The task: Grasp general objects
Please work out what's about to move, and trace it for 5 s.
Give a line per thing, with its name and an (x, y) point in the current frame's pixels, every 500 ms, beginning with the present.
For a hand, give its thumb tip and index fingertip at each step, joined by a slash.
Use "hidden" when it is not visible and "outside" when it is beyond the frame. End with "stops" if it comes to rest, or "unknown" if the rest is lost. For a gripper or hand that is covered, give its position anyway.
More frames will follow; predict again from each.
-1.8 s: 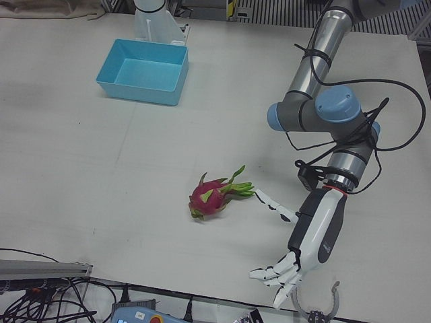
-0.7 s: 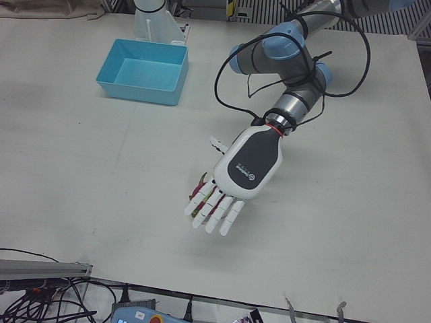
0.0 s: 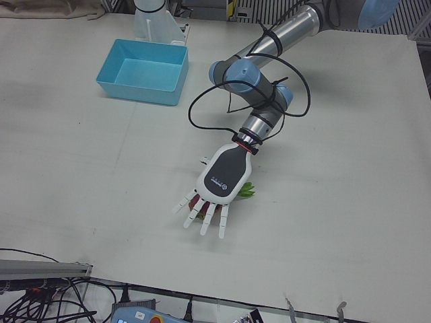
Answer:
pink dragon fruit: (214, 196) (214, 196) (214, 195) (213, 194) (209, 193) (204, 193) (200, 193) (196, 195) (190, 194) (187, 193) (186, 192)
white five-fingered robot hand: (201, 160)/(174, 211) (211, 168)/(192, 223) (216, 171)/(205, 226) (215, 168)/(210, 216) (213, 168)/(209, 211) (211, 169)/(207, 207) (209, 170)/(206, 204) (204, 171)/(202, 206) (202, 164)/(181, 213) (198, 160)/(168, 213) (194, 158)/(162, 208)

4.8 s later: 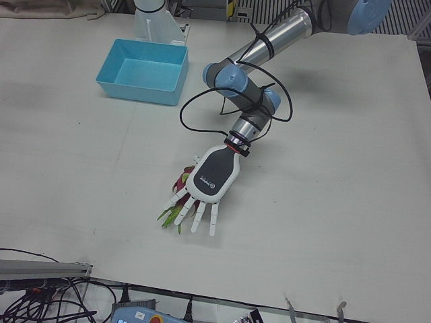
pink dragon fruit: (186, 192) (186, 192) (186, 192) (187, 192) (188, 192) (189, 192) (189, 192) (189, 191) (189, 187) (189, 182) (189, 178)
white five-fingered robot hand: (195, 158)/(164, 209) (193, 157)/(160, 206) (192, 156)/(155, 203) (193, 158)/(154, 201) (197, 162)/(159, 201) (201, 166)/(167, 202) (201, 166)/(167, 201) (200, 165)/(166, 200) (197, 163)/(169, 194) (194, 160)/(171, 188) (191, 157)/(173, 183)

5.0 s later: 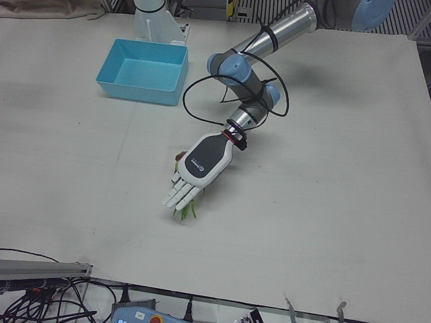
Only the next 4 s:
pink dragon fruit: (189, 178) (162, 144) (142, 113) (135, 88) (138, 68) (140, 49) (140, 42) (138, 39) (137, 36)
white five-fingered robot hand: (191, 157)/(173, 182) (165, 123)/(145, 150) (150, 91)/(126, 121) (146, 66)/(119, 99) (149, 47)/(122, 80) (152, 28)/(126, 61) (150, 20)/(125, 55) (146, 13)/(125, 51) (144, 9)/(125, 48)

